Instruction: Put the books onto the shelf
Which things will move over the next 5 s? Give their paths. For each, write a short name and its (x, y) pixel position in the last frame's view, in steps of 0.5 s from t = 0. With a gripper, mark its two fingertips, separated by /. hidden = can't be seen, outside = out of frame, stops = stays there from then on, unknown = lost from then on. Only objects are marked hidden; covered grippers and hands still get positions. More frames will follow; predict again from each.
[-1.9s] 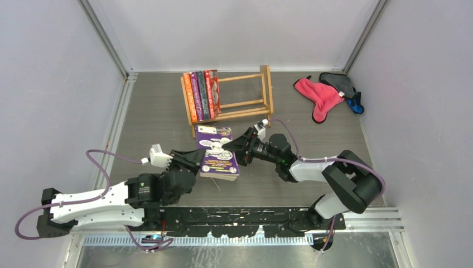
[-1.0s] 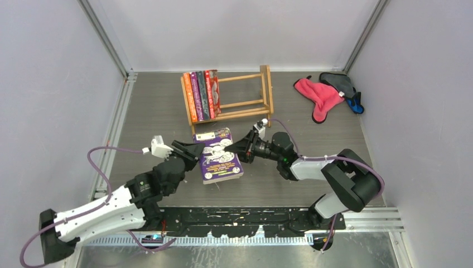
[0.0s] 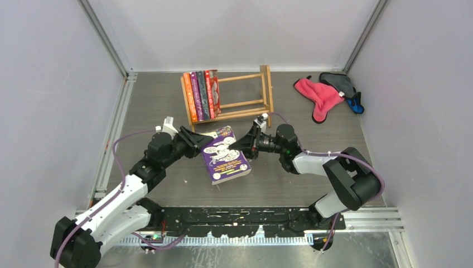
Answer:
purple paperback book: (225, 155) (225, 155) (223, 153) (218, 147) (219, 135) (227, 121) (230, 108) (232, 97) (225, 93) stops
robot's left gripper: (210, 142)/(212, 138) (211, 140)/(212, 137) (210, 137)/(212, 134) (202, 131)/(205, 128) (209, 117)/(212, 115) (218, 100)/(223, 99) (226, 86)/(231, 86) (228, 75)/(233, 75) (219, 71)/(224, 71) (216, 74)/(221, 74) (214, 76)/(218, 75)
robot's right gripper: (229, 147)/(229, 151) (229, 147)/(229, 151) (229, 145)/(230, 151) (233, 142)/(235, 148) (240, 145)/(245, 149) (252, 149)/(260, 152) (268, 150)/(277, 152) (276, 148)/(285, 150) stops

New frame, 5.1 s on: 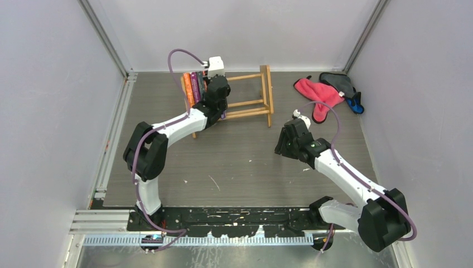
robot's left gripper: (213, 76)/(218, 75) (210, 76)/(218, 75) (208, 74)/(217, 73) (207, 74)/(216, 73) (208, 77)/(217, 76) (200, 67)/(210, 64) (173, 74)/(184, 70) (158, 94)/(166, 88) (165, 104)/(172, 98) (173, 106)/(179, 101) (174, 106)/(180, 101)
robot's right gripper: (276, 149)/(286, 152) (276, 148)/(285, 151) (275, 149)/(285, 151) (276, 149)/(285, 151) (274, 142)/(284, 145) (261, 119)/(268, 121) (237, 85)/(238, 85) (236, 90)/(236, 90) (225, 89)/(225, 89) (220, 93)/(221, 93) (218, 94)/(218, 94)

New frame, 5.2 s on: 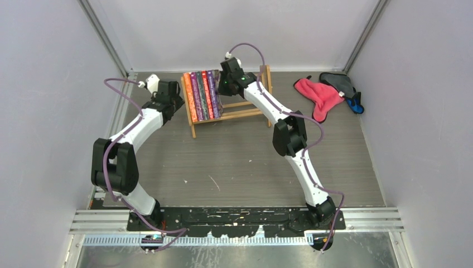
robot's left gripper: (174, 106)/(180, 101) (173, 107)/(180, 101) (168, 107)/(176, 101) (160, 108)/(167, 101) (158, 110)/(166, 103) (156, 111)/(164, 103) (156, 111)/(164, 103) (155, 110)/(163, 102) (155, 109)/(163, 101) (151, 104)/(159, 97) (146, 109)/(156, 104)
robot's right gripper: (217, 94)/(217, 94) (218, 98)/(220, 98) (221, 97)/(224, 97) (223, 94)/(226, 95) (216, 91)/(219, 91) (215, 88)/(219, 88) (217, 91)/(221, 91) (218, 92)/(223, 92) (221, 92)/(228, 92) (235, 82)/(254, 80) (275, 83)/(299, 87)

